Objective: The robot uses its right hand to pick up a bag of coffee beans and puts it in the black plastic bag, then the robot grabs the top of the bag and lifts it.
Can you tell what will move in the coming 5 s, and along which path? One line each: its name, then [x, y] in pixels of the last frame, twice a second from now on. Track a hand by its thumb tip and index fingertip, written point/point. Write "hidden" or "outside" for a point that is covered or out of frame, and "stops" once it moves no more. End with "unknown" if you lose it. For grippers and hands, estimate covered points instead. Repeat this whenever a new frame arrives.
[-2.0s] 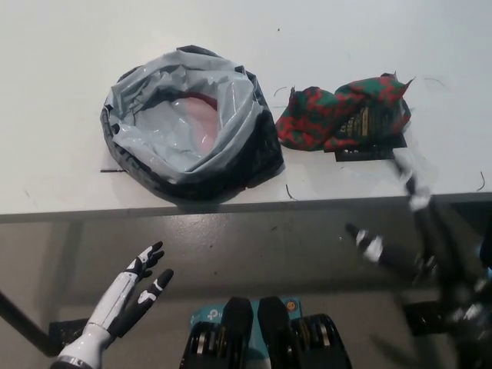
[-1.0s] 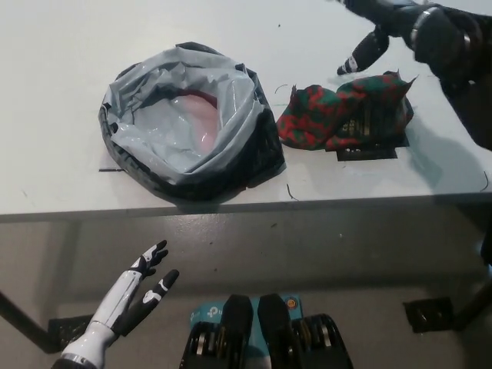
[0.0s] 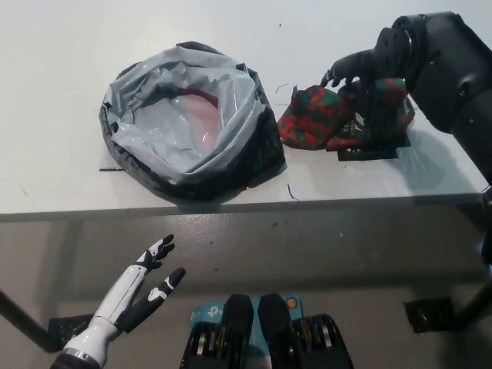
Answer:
right robot hand: [358, 128]/[321, 85] [354, 137]/[325, 94] [337, 131]/[327, 94] [331, 119]/[334, 91] [341, 92]/[339, 73] [355, 65]/[348, 51] [324, 58]/[341, 12] [281, 49]/[298, 1] [311, 76]/[299, 7] [329, 87]/[321, 19] [321, 78]/[317, 10]

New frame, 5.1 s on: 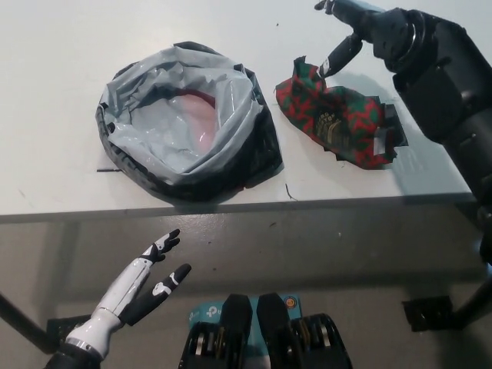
red and green coffee bean bag: [337, 120] [337, 120] [333, 123] [327, 127] [326, 125] [337, 117] [363, 119] [380, 102] [353, 48] [278, 21] [191, 28]
right robot hand: [319, 75]/[315, 8] [334, 96]/[329, 33] [333, 126]/[329, 68] [320, 155]/[316, 100] [317, 147]/[315, 105] [325, 125]/[343, 91] [354, 112]/[377, 96] [380, 88]/[394, 83] [359, 32]/[371, 28] [278, 1]/[293, 0] [180, 2]/[200, 0]

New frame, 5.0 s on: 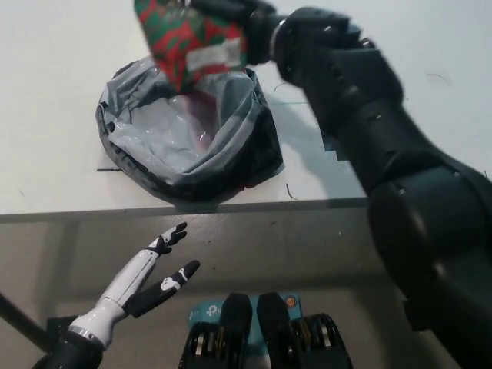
red and green coffee bean bag: [191, 28] [167, 71] [158, 81] [157, 108] [156, 123] stops
left robot hand: [198, 262]/[186, 224] [199, 254]/[188, 218] [200, 251]/[189, 214] [201, 250]/[189, 211] [202, 245]/[190, 206] [201, 245]/[191, 207] [204, 248]/[191, 208] [202, 246]/[191, 207] [202, 247]/[192, 208] [203, 245]/[194, 207] [203, 242]/[193, 205]
right robot hand: [180, 2]/[200, 0] [158, 63]/[183, 40] [156, 76]/[172, 41] [163, 87]/[157, 39] [170, 90]/[160, 24] [208, 74]/[203, 0] [212, 102]/[210, 26] [200, 109]/[210, 38] [221, 118]/[231, 50] [232, 113]/[245, 60] [226, 100]/[242, 73]

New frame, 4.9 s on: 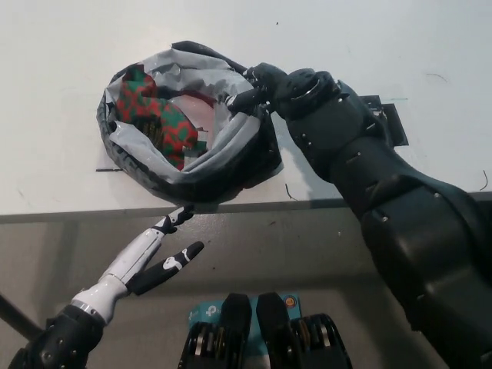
red and green coffee bean bag: [157, 121] [157, 120] [153, 118] [144, 115] [133, 111] [118, 99] [111, 69] [105, 34] [88, 7] [96, 32] [118, 99]
black plastic bag with grey lining: [190, 122] [189, 121] [186, 111] [182, 95] [176, 83] [166, 59] [162, 32] [148, 10] [131, 3] [140, 8] [153, 65]
left robot hand: [203, 243]/[193, 206] [204, 239]/[194, 201] [206, 238]/[195, 198] [208, 236]/[196, 195] [209, 233]/[197, 190] [211, 235]/[199, 192] [213, 239]/[202, 195] [217, 245]/[208, 201] [217, 250]/[212, 206] [217, 252]/[217, 209] [219, 253]/[222, 212]
right robot hand: [226, 101]/[242, 74] [224, 94]/[239, 69] [215, 72]/[230, 49] [193, 41]/[209, 18] [170, 24]/[189, 3] outside outside outside outside outside [121, 19]/[142, 4]

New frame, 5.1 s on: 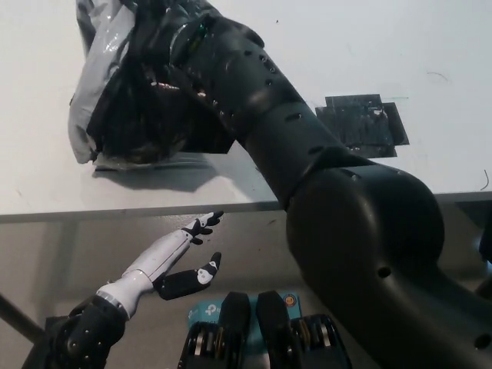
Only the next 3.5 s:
red and green coffee bean bag: [123, 115] [132, 124] [145, 125] [151, 123] stops
black plastic bag with grey lining: [156, 79] [173, 96] [189, 108] [195, 107] stops
left robot hand: [219, 253]/[223, 213] [220, 254]/[224, 213] [222, 256]/[225, 214] [223, 256]/[227, 215] [227, 259]/[227, 217] [230, 262]/[223, 224] [221, 257]/[214, 229] [215, 254]/[208, 228]
right robot hand: [121, 19]/[142, 4] [140, 56]/[167, 35] [165, 70]/[189, 32] [181, 58]/[196, 0] outside outside [339, 190]/[352, 101] [364, 257]/[385, 168]

